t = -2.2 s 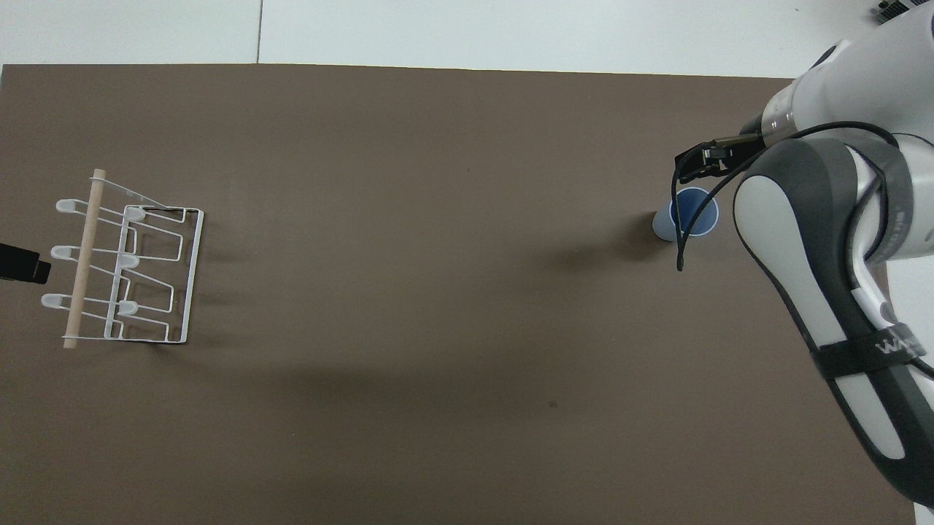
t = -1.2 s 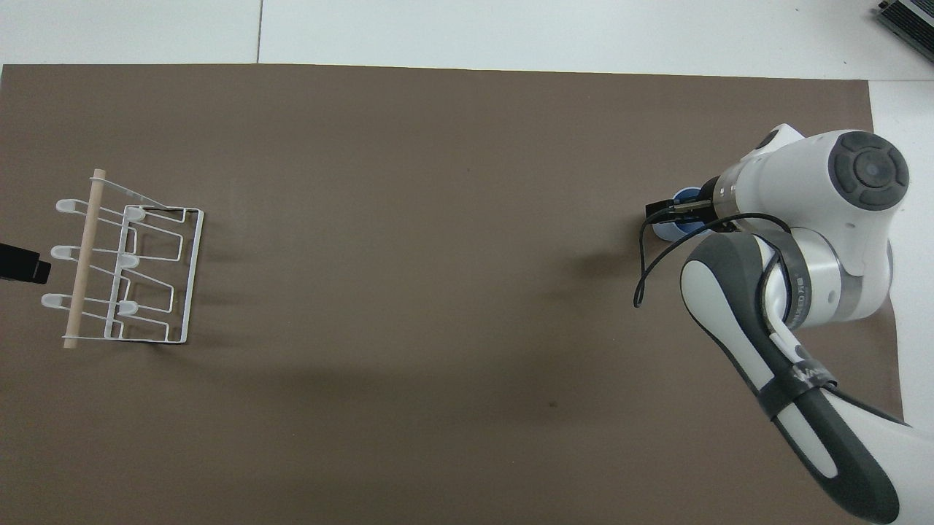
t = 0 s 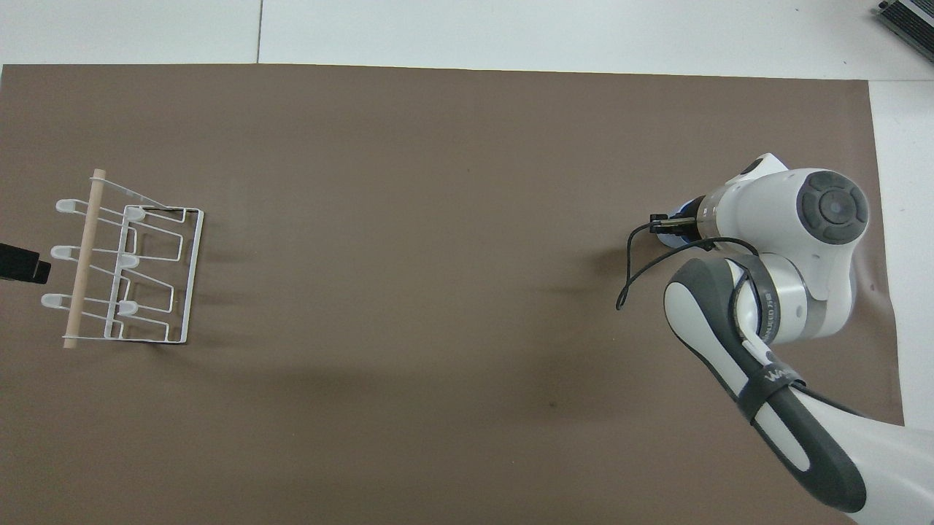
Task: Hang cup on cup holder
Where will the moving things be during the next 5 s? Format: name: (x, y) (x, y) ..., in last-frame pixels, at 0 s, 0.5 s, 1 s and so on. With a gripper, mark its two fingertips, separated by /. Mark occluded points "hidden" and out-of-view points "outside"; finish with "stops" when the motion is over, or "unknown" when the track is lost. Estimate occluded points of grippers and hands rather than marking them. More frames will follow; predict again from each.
light blue cup: (684, 225) (706, 204) (650, 202) (551, 216) (419, 224) (366, 209) (333, 196) (323, 189) stops
robot's left gripper: (36, 271)/outside (36, 271)/outside (29, 270)/outside (34, 262)/outside (81, 266)/(43, 195) (138, 283)/(122, 201) (204, 279)/(202, 190) (240, 257)/(235, 166) (275, 236)/(271, 151) (283, 228)/(280, 142) (303, 218)/(300, 133)
robot's right gripper: (670, 225)/(665, 225) (695, 194)/(692, 194) (637, 188)/(634, 188) (551, 202)/(549, 201) (424, 192)/(423, 188) (348, 181)/(348, 177) (358, 152)/(359, 148) (347, 155)/(347, 151) stops

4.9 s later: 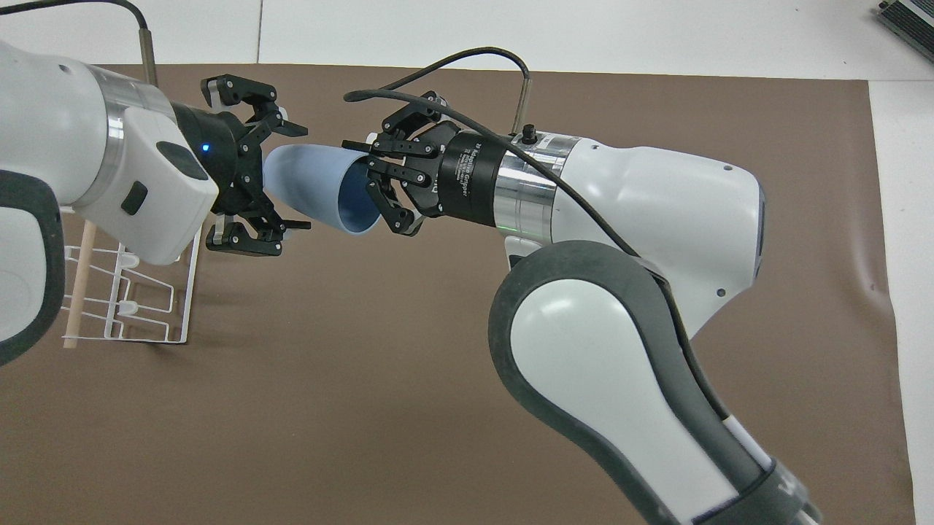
light blue cup: (324, 187) (333, 184) (334, 184) (337, 182) (329, 180) (306, 173) (245, 167) (168, 165) hidden (17, 150) (48, 155)
robot's left gripper: (301, 219)/(298, 133) (313, 211)/(312, 140) (314, 211)/(313, 140) (315, 211)/(314, 143) (308, 209)/(306, 141) (290, 204)/(287, 136) (214, 197)/(212, 130) (89, 188)/(85, 119) (10, 183)/(5, 115) (14, 183)/(24, 123) (41, 183)/(57, 129)
robot's right gripper: (348, 153)/(349, 148) (354, 149)/(355, 145) (355, 149)/(356, 144) (351, 163)/(360, 124) (352, 164)/(359, 124) (367, 153)/(365, 112) (436, 197)/(409, 180) (589, 203)/(559, 217) (755, 202)/(722, 214) (750, 251)/(711, 256) (761, 254)/(697, 262)

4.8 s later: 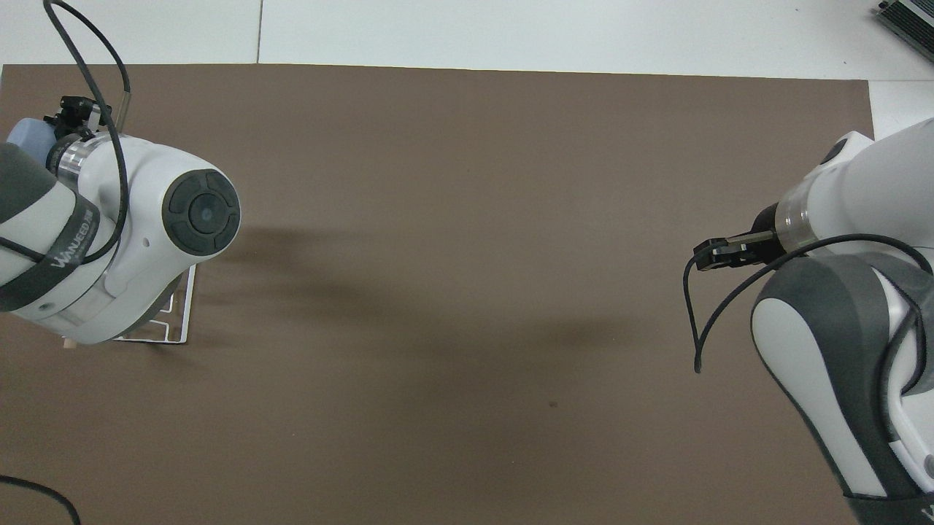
light blue cup: (41, 150) (56, 161) (61, 179) (63, 184) hidden hidden (159, 227) stops
robot's left gripper: (32, 178)/(46, 121) (45, 185)/(61, 132) (50, 203)/(65, 150) (53, 207)/(67, 154) (53, 214)/(69, 148) (42, 213)/(51, 143) (34, 234)/(3, 158) (49, 255)/outside (64, 253)/outside (68, 256)/outside (54, 256)/outside
robot's right gripper: (752, 256)/(704, 262) (765, 252)/(697, 261) (767, 250)/(700, 258) (776, 250)/(707, 257) (790, 250)/(722, 255) (809, 250)/(740, 252) (799, 250)/(731, 253) (805, 250)/(736, 253) (822, 251)/(753, 251) stops

